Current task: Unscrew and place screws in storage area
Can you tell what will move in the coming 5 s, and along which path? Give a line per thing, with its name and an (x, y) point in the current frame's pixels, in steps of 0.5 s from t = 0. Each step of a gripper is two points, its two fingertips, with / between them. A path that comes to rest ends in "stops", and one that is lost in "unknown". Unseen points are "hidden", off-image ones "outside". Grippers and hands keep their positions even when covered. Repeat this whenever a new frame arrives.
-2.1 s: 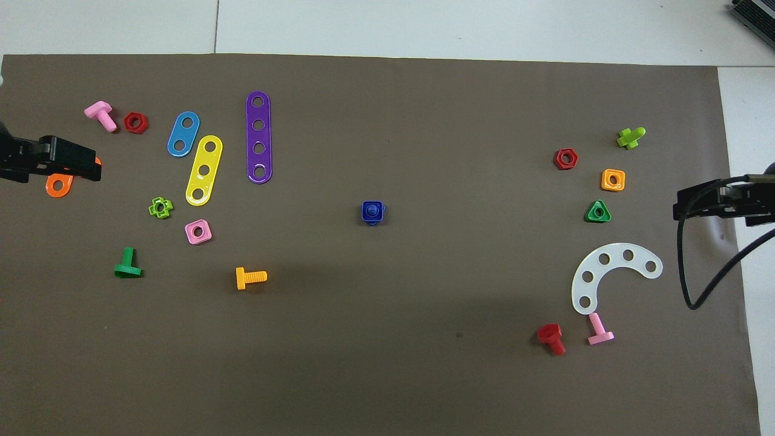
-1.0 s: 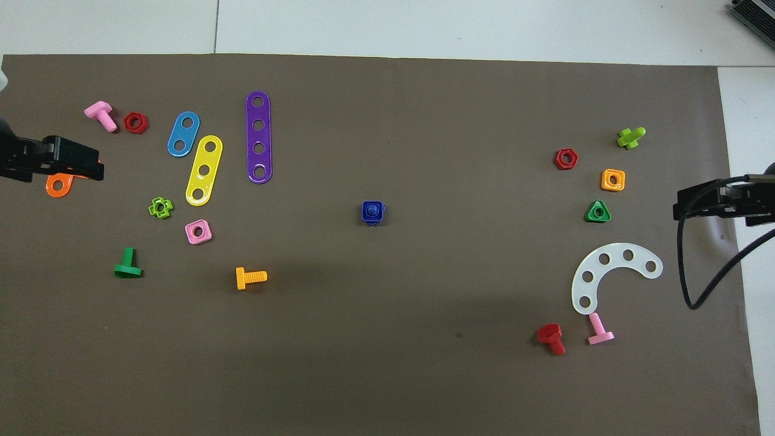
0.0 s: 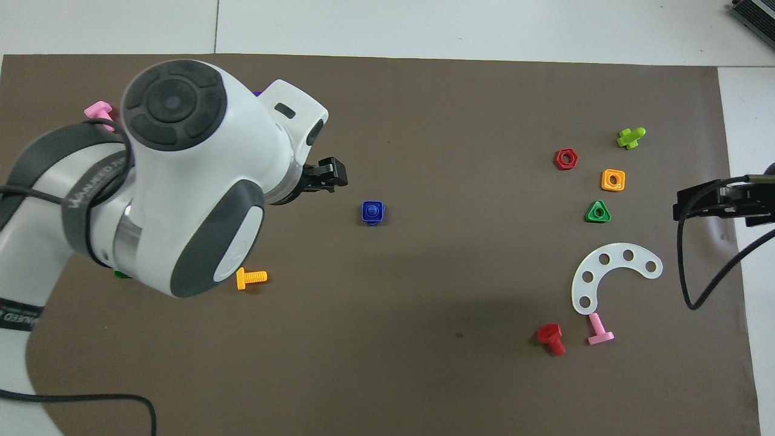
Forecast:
robot's left gripper: (323, 182)/(266, 193) (383, 182)/(334, 190) (391, 177)/(346, 183) (393, 183)/(350, 188) (394, 190)/(352, 193) (391, 201)/(350, 202) (391, 206)/(351, 206) (391, 208)/(355, 207) (390, 210)/(358, 209) stops

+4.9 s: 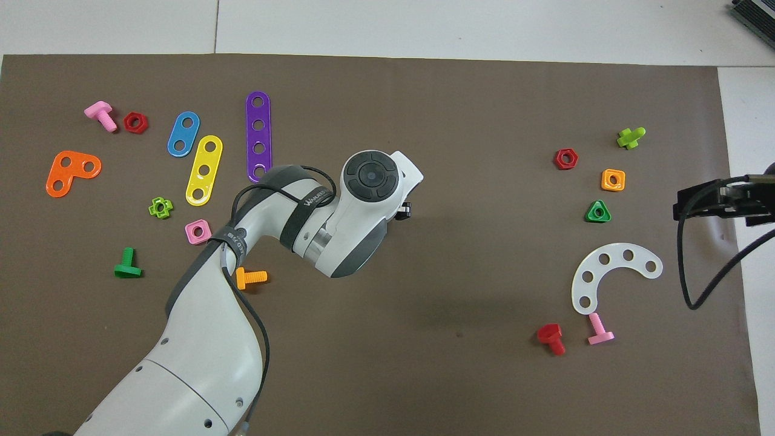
blue square nut: hidden hidden hidden hidden hidden hidden hidden hidden hidden (292, 173) (253, 194)
robot's left gripper: (385, 212)/(360, 212) (385, 212)/(359, 212) (385, 210)/(360, 210) (384, 210)/(361, 210) (383, 210)/(362, 210) (384, 209)/(363, 209) (384, 208)/(363, 208) (387, 208)/(365, 208) (376, 192)/(352, 193) (296, 171)/(273, 168) (256, 187)/(235, 182)
robot's right gripper: (751, 217)/(681, 212) (751, 217)/(681, 212) (751, 217)/(681, 212) (751, 217)/(681, 212) (751, 217)/(681, 212) (751, 217)/(681, 212) (751, 217)/(681, 212) (751, 217)/(681, 212) (751, 217)/(681, 212) (751, 217)/(681, 212) (688, 192)/(622, 188)

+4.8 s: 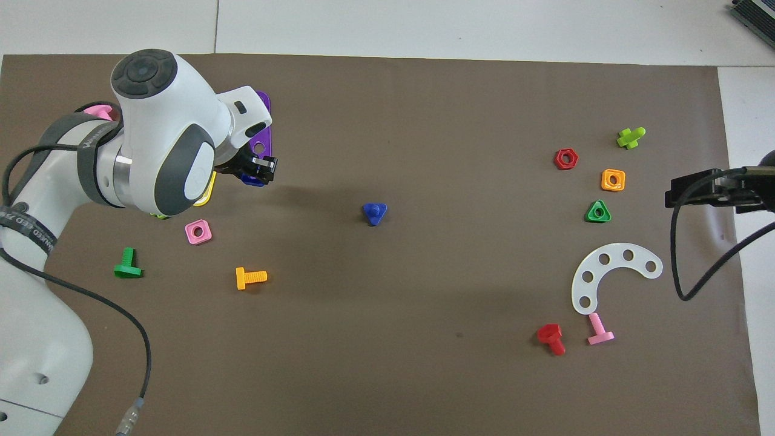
blue square nut: (254, 176) (252, 217) stops
blue triangle-head screw: (374, 214) (374, 214) (374, 214) hidden hidden hidden hidden hidden (460, 170) (555, 186) (568, 205)
robot's left gripper: (262, 175)/(240, 171) (259, 216)/(239, 211) (263, 211)/(223, 201) (178, 164)/(125, 157) (106, 163)/(46, 161) (77, 163)/(9, 161) (70, 173)/outside (65, 183)/outside (67, 187)/outside (56, 190)/outside (56, 190)/outside
robot's right gripper: (740, 204)/(672, 199) (589, 186)/(527, 182) (447, 191)/(397, 182) (399, 202)/(356, 200) (389, 201)/(355, 201) (388, 206)/(366, 206) (387, 208)/(372, 209) (385, 204)/(377, 204) (464, 162)/(455, 162) (573, 181)/(564, 181) (581, 203)/(573, 203)

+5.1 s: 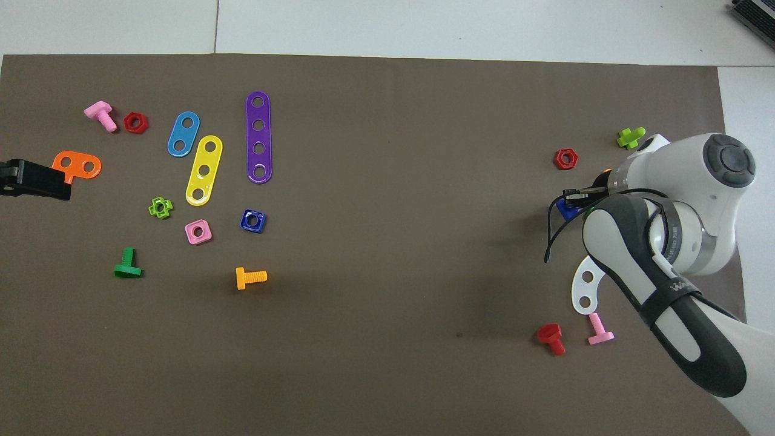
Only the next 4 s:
robot's right gripper: (579, 204)/(571, 204) (567, 208)/(559, 208) (593, 193)/(554, 194) (684, 187)/(627, 185) (739, 209)/(673, 195) outside/(712, 212) (774, 220)/(704, 213) (774, 218)/(702, 211) unknown

